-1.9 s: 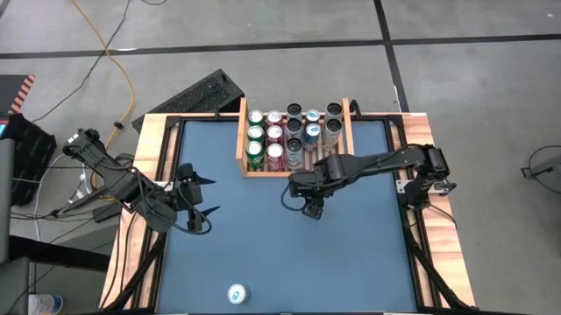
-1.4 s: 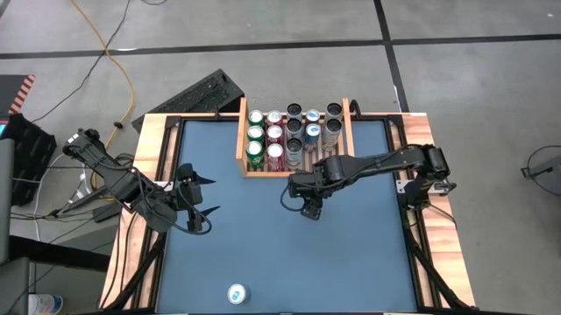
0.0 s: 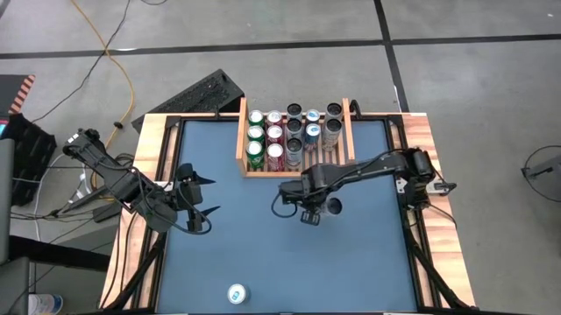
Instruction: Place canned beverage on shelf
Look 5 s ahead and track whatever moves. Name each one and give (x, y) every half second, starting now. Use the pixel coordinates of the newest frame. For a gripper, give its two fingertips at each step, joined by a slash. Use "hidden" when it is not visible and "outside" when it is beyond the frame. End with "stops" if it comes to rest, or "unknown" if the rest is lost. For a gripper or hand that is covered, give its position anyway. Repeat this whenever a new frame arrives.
tall silver can with black lid: (330, 207) (344, 219) (343, 215) (342, 214) (343, 213) (342, 202) (324, 186) (316, 181) (321, 178) (325, 176) (329, 178)
robot's right gripper: (313, 199)/(314, 198) (326, 205)/(328, 192) (353, 222)/(360, 208) (356, 220)/(362, 207) (362, 218)/(364, 213) (366, 205)/(366, 203) (340, 179)/(340, 177) (334, 174)/(333, 172) (323, 160)/(321, 159) (318, 165)/(316, 165) (324, 169)/(321, 170)

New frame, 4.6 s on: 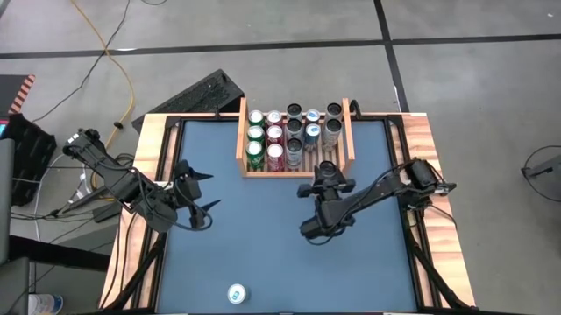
tall silver can with black lid: (326, 175) (329, 179) (327, 184) (326, 186) (326, 186) (326, 186) (326, 186) hidden hidden hidden hidden
robot's right gripper: (319, 165)/(317, 165) (323, 171)/(319, 171) (328, 179)/(317, 179) (323, 190)/(313, 186) (321, 200)/(325, 186) (316, 186)/(327, 172) (319, 180)/(331, 167) (334, 181)/(346, 170) (324, 189)/(335, 178) stops

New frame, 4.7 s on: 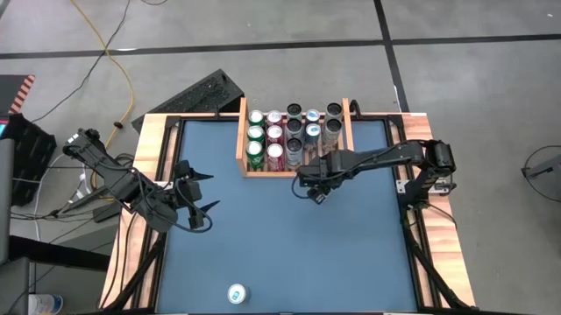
tall silver can with black lid: hidden hidden hidden (323, 162) (327, 153) stops
robot's right gripper: (324, 187)/(332, 179) (320, 186)/(327, 178) (324, 176)/(331, 169) (330, 157)/(337, 150) (332, 143)/(339, 136) (334, 147)/(340, 139) (333, 143)/(341, 136) (336, 142)/(343, 137) (336, 145)/(343, 139) stops

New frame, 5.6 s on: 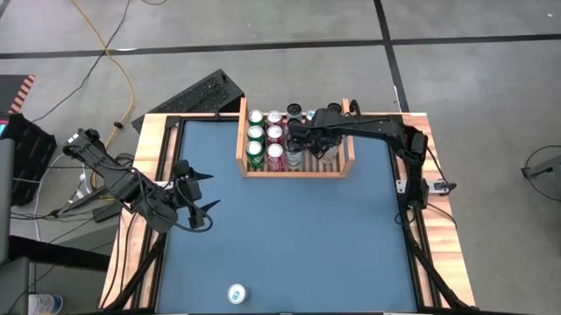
robot's left gripper: (215, 177)/(221, 200) (215, 177)/(221, 200) (215, 177)/(221, 200) (215, 175)/(221, 198) (214, 175)/(221, 197) (214, 175)/(221, 198) (214, 175)/(221, 198) (214, 175)/(221, 198) (216, 184)/(221, 207) (216, 201)/(217, 224) (218, 197)/(221, 220)
robot's right gripper: (335, 141)/(346, 131) (329, 137)/(340, 126) (321, 142)/(327, 136) (324, 142)/(324, 142) (322, 142)/(322, 142) (326, 142)/(326, 142) (325, 139)/(325, 139) (310, 160)/(311, 159) (270, 243)/(269, 225) (250, 291)/(247, 270) (243, 293)/(240, 271)

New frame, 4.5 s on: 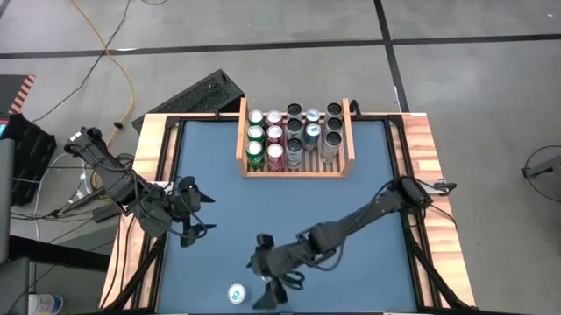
slim blue can with silver lid: (238, 294) (238, 294) (238, 290) (237, 286) (237, 282) (237, 272) (237, 263) (261, 242) (292, 213) (313, 184) (318, 173)
robot's right gripper: (250, 291)/(247, 270) (243, 293)/(240, 271) (236, 296)/(237, 272) (232, 301)/(235, 278) (230, 285)/(234, 266) (233, 270)/(233, 269) (235, 264)/(235, 264) (257, 240)/(257, 240) (296, 209)/(296, 209) (316, 181)/(317, 181) (326, 167)/(326, 167)

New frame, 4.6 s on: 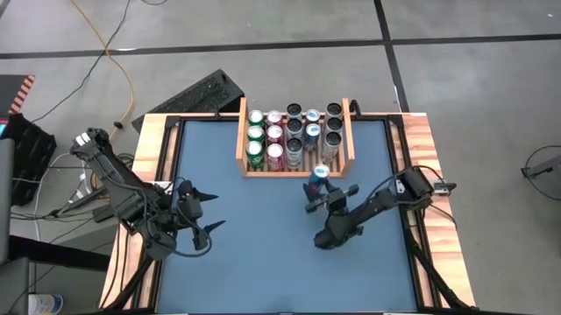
slim blue can with silver lid: (317, 179) (319, 172) (320, 165) (318, 160) (312, 156) stops
robot's right gripper: (319, 176)/(319, 176) (326, 166)/(326, 166) (326, 157)/(326, 157) (323, 159)/(323, 159) (316, 156)/(316, 156) (315, 155)/(316, 155) (313, 159)/(317, 158) (312, 165)/(319, 163) (314, 175)/(317, 174) (318, 168)/(318, 168) (319, 164)/(319, 164)

